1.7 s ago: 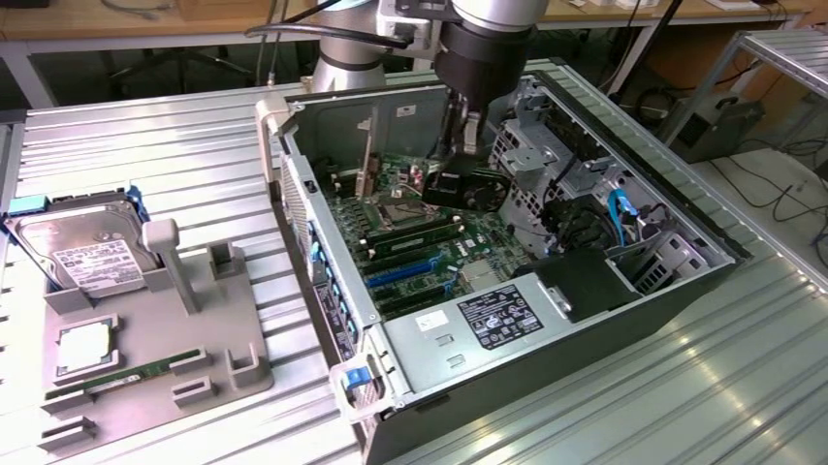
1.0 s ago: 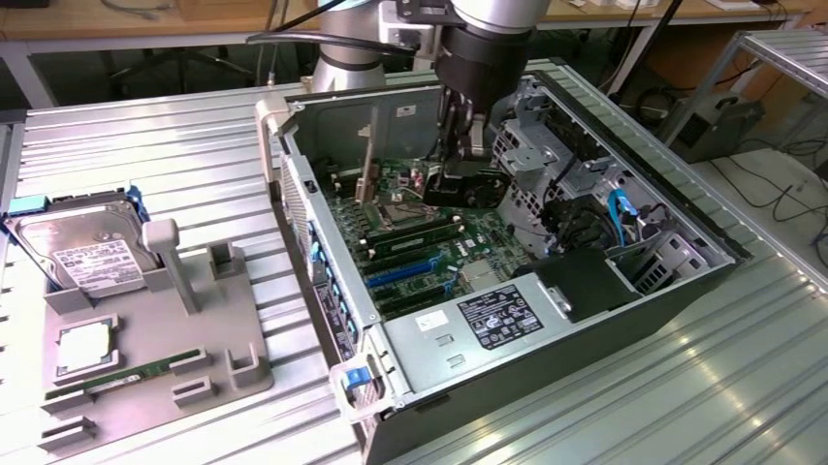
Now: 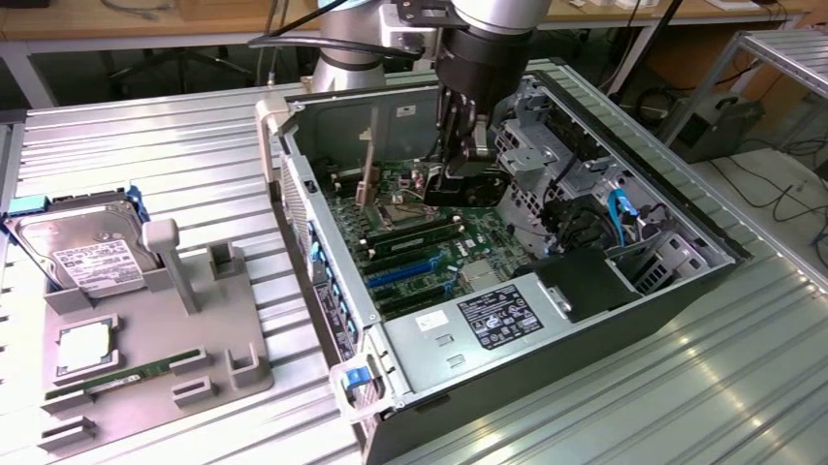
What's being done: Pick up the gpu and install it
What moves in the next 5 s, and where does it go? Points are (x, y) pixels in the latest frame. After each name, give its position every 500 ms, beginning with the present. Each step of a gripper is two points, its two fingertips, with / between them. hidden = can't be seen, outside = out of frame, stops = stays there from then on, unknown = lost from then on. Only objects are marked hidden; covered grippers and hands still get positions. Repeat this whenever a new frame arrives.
black graphics card: (436, 185) (436, 185) (436, 186) (435, 189) (434, 192) (434, 196) (433, 203) (431, 210) (429, 216) (424, 222) (419, 229)
gripper: (445, 177)/(448, 188) (445, 177)/(448, 188) (446, 177)/(449, 188) (446, 179)/(450, 190) (444, 182)/(449, 193) (443, 187)/(449, 198) (443, 193)/(449, 203) (443, 200)/(450, 211) (438, 210)/(444, 220) (429, 218)/(436, 228) (425, 225)/(431, 236)

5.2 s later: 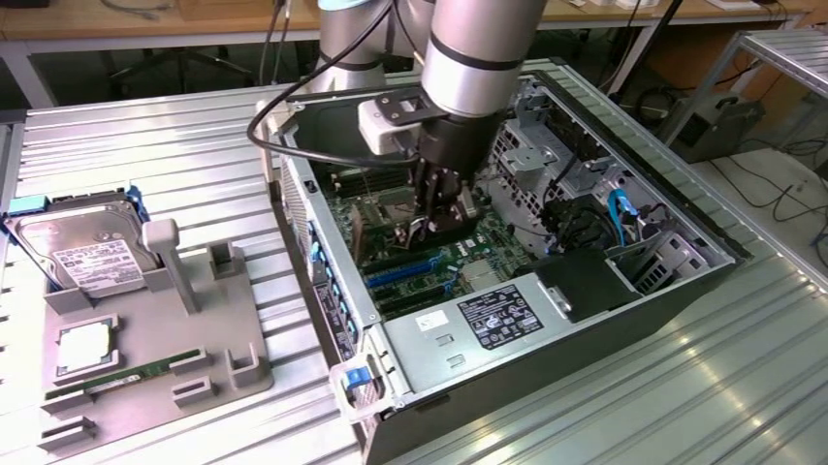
black graphics card: (417, 231) (412, 238) (408, 243) (405, 247) stops
gripper: (423, 228)/(429, 238) (418, 234)/(425, 244) (415, 239)/(421, 250) (413, 243)/(419, 253) (411, 245)/(417, 256) (410, 248)/(416, 258) (409, 250)/(416, 261) (408, 251)/(414, 262) (408, 247)/(414, 257) (407, 248)/(413, 259) (403, 252)/(409, 262)

